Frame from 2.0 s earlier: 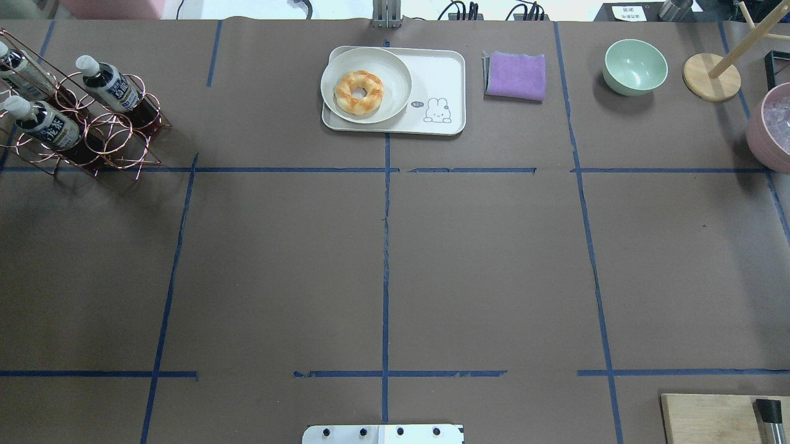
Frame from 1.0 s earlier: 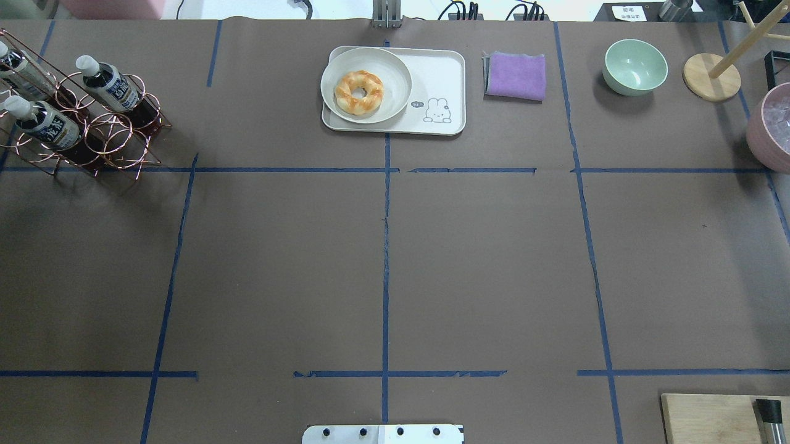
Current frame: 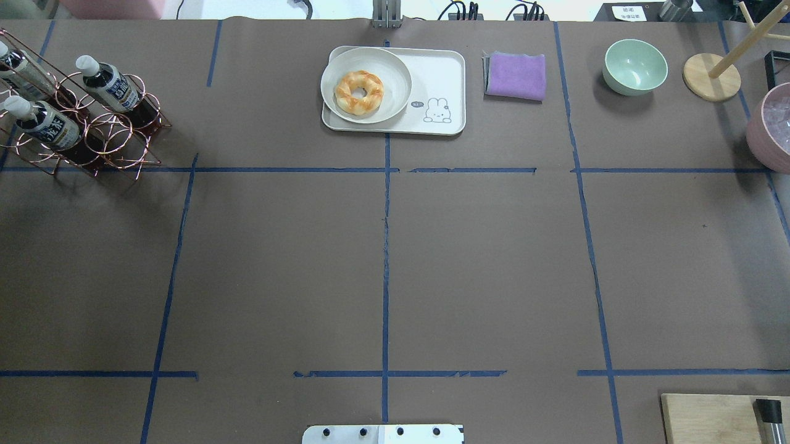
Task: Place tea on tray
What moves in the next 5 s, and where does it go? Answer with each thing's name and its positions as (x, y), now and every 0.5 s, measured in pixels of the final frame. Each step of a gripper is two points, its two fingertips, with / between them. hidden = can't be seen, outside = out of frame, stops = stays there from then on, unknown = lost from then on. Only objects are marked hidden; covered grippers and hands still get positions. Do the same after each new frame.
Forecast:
robot's left gripper: outside outside outside outside outside outside/(11, 104) outside/(34, 105) outside/(36, 106) outside/(37, 107) outside/(38, 106) (5, 105)/(37, 105)

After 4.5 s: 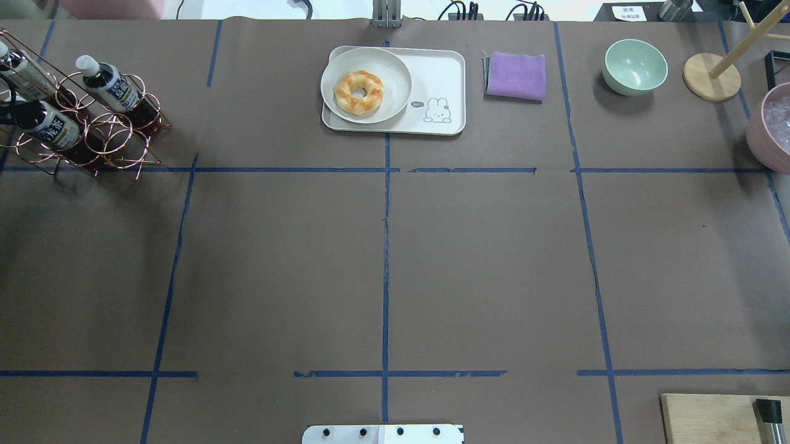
dark tea bottle with white cap: (57, 131) (61, 132) (66, 134) (67, 132) (56, 127) (36, 121) (25, 113) (13, 108) (25, 112) (107, 137) (240, 178)
dark tea bottle with white cap: (37, 83) (34, 89) (31, 95) (30, 99) stops
robot's left gripper: outside/(38, 106) (6, 105)/(37, 105) (22, 107)/(41, 108) (23, 107)/(41, 108) (7, 97)/(26, 97) outside/(6, 85) outside outside outside (55, 86)/(79, 86) (216, 139)/(239, 140)

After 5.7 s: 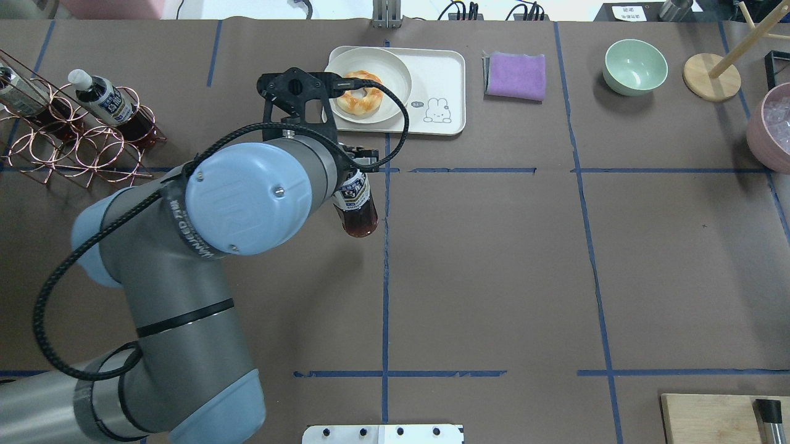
dark tea bottle with white cap: (354, 196) (375, 198) (382, 203) (388, 209) stops
robot's left gripper: (328, 154)/(350, 154) (353, 160)/(373, 160) (363, 164)/(383, 165) (369, 170)/(389, 172) (362, 172)/(398, 174) (358, 164)/(414, 167) (300, 139)/(359, 137) (184, 132)/(241, 135) (20, 160)/(81, 166) outside outside
robot's right gripper: outside outside outside outside outside outside outside outside (670, 75)/(725, 80) (538, 105)/(595, 116) (424, 155)/(486, 164)

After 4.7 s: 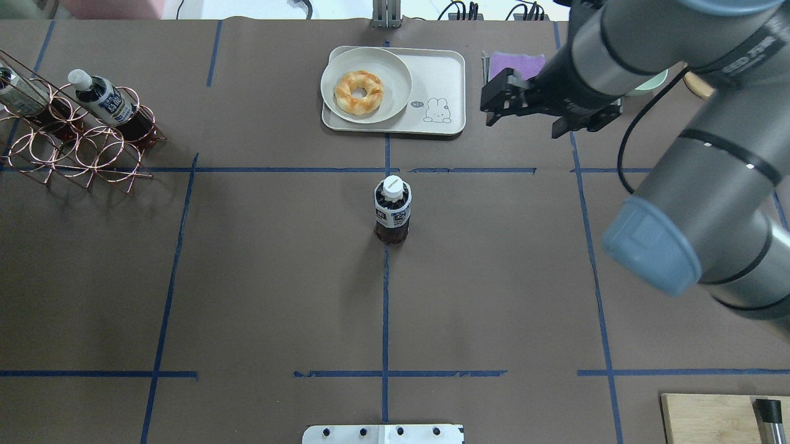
dark tea bottle with white cap: (393, 211) (393, 211) (393, 211) (393, 211) (393, 211) (393, 211) (394, 207) (397, 203) (400, 193) (415, 143) (430, 93)
robot's right gripper: (494, 120)/(553, 131) (398, 170)/(460, 179) (371, 193)/(429, 199) (358, 187)/(410, 190) (364, 185)/(409, 187) (374, 182)/(413, 183) (385, 186)/(411, 187) (387, 187)/(407, 188) (396, 165)/(417, 167) (424, 86)/(445, 87) (441, 29)/(461, 29)

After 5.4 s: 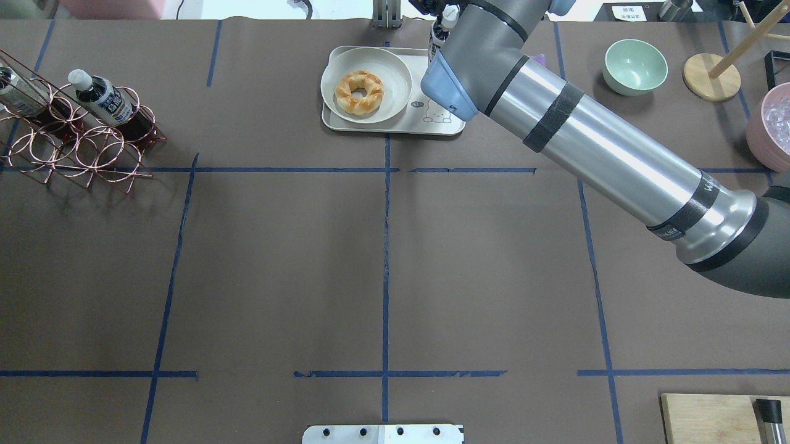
robot's right gripper: (441, 20)/(459, 19) (443, 25)/(461, 25) (442, 30)/(460, 30) (429, 27)/(474, 27) (446, 12)/(498, 16) (553, 52)/(615, 47) (701, 80)/(760, 73) outside outside outside outside

